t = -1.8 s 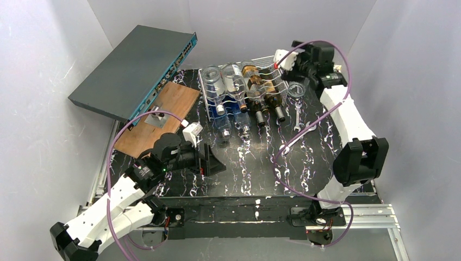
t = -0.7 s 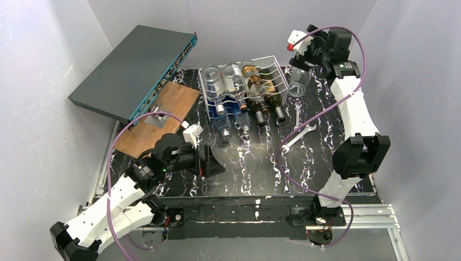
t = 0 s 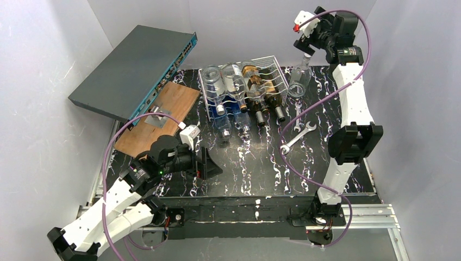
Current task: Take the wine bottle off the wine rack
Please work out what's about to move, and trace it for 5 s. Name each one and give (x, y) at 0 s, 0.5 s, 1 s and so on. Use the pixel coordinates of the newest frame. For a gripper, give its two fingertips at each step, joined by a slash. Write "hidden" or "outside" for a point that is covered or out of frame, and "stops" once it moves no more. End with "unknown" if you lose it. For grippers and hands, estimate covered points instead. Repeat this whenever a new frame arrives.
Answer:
robot's left gripper: (208, 165)/(222, 170) (210, 163)/(225, 168) (209, 150)/(227, 153) (210, 127)/(233, 127) (216, 108)/(234, 108) (213, 102)/(226, 101) (213, 104)/(225, 103) (214, 105)/(222, 104) (214, 104)/(220, 103) stops
robot's right gripper: (302, 41)/(317, 19) (282, 55)/(296, 35) (277, 79)/(295, 65) (286, 116)/(304, 108) (290, 126)/(306, 120) stops

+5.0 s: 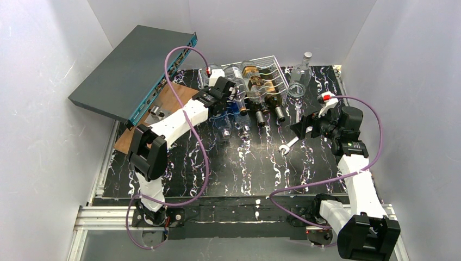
clear round bottle with silver cap: (214, 83) (213, 83) (212, 84) (209, 86) (206, 88) (204, 92) (205, 97) (207, 102) (208, 110) (216, 127) (227, 146)
robot's left gripper: (211, 104)/(217, 104) (209, 105)/(216, 105) (207, 106)/(213, 105) (203, 109)/(210, 108) (202, 113)/(209, 112) (201, 118)/(208, 117) (202, 124)/(209, 123) (204, 130)/(211, 129) (202, 141)/(209, 140) (209, 158)/(216, 158) (219, 174)/(226, 174)
robot's right gripper: (291, 125)/(307, 119) (291, 125)/(308, 118) (291, 125)/(308, 118) (291, 125)/(308, 118) (291, 125)/(308, 118) (291, 125)/(308, 118) (291, 125)/(308, 119) (291, 126)/(308, 119) (291, 127)/(308, 120) (291, 128)/(307, 120) (283, 144)/(293, 128)

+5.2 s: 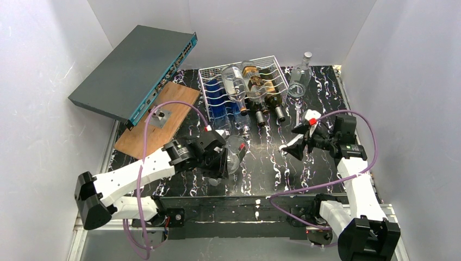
clear round bottle with silver cap: (232, 155) (241, 162) (245, 166) (248, 167) (250, 167) (251, 166) (251, 164) (253, 164) stops
robot's left gripper: (220, 175)/(227, 176) (229, 181)/(236, 181) (235, 183)/(242, 183) (241, 182)/(248, 182) (241, 179)/(250, 179) (243, 173)/(258, 171) (245, 167)/(261, 163) (248, 161)/(266, 157) (245, 154)/(263, 154) (226, 152)/(243, 155) (209, 156)/(226, 160)
robot's right gripper: (282, 148)/(291, 130) (269, 167)/(268, 146) (262, 173)/(256, 151) (259, 175)/(252, 153) (258, 173)/(252, 152) (258, 172)/(253, 151) (261, 170)/(257, 149) (266, 174)/(262, 154) (270, 170)/(267, 150) (274, 165)/(272, 144) (275, 152)/(275, 129)

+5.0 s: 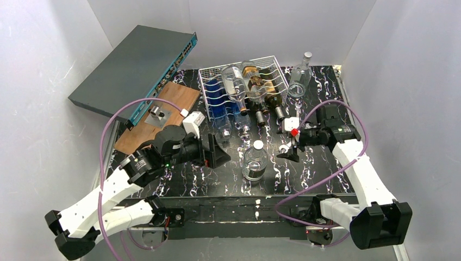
clear round bottle with silver cap: (254, 162) (254, 162) (254, 162) (254, 162) (256, 161) (272, 154) (288, 148) (299, 140) (308, 126) (317, 107) (320, 97)
robot's left gripper: (213, 153)/(230, 157) (205, 159)/(223, 162) (206, 162)/(224, 163) (206, 165)/(223, 165) (206, 164)/(222, 165) (205, 165)/(221, 166) stops
robot's right gripper: (276, 155)/(276, 133) (270, 152)/(269, 129) (259, 158)/(255, 136) (253, 158)/(249, 140) (253, 155)/(251, 146) (274, 146)/(275, 137) (289, 134)/(291, 126) (299, 126)/(303, 119) (313, 106)/(320, 101) (321, 86)/(328, 83) (325, 77)/(333, 75)

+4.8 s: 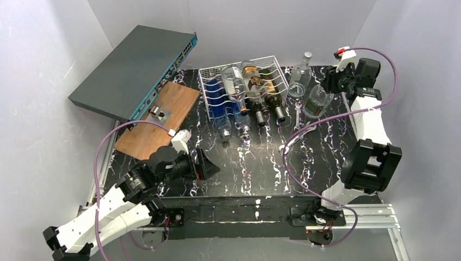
clear round bottle with silver cap: (318, 100) (321, 93) (321, 89) (319, 87) stops
robot's left gripper: (203, 167)/(219, 168) (203, 168)/(220, 168) (204, 168)/(221, 168) (205, 168)/(222, 169) (205, 167)/(223, 168) (206, 167)/(222, 167) (205, 167)/(222, 167) (207, 166)/(225, 167) (211, 160)/(229, 161) (208, 154)/(227, 155) (215, 141)/(235, 143)
robot's right gripper: (322, 83)/(330, 80) (326, 76)/(334, 75) (327, 72)/(336, 71) (325, 70)/(333, 70) (325, 70)/(334, 70) (326, 56)/(344, 57) (330, 59)/(351, 60) (325, 76)/(348, 75) (313, 100)/(335, 96) (300, 126)/(319, 120) (300, 126)/(319, 119)

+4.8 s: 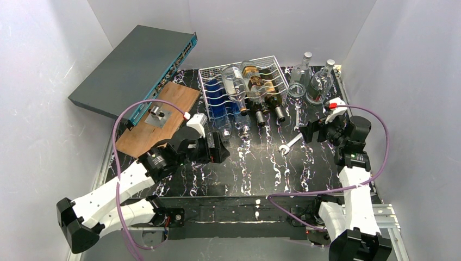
robot's left gripper: (209, 152)/(229, 153) (217, 138)/(238, 139) (224, 126)/(246, 128) (227, 116)/(249, 118) (226, 113)/(246, 113) (227, 109)/(247, 109) (225, 108)/(246, 107) (228, 106)/(245, 104) (230, 106)/(243, 103) stops

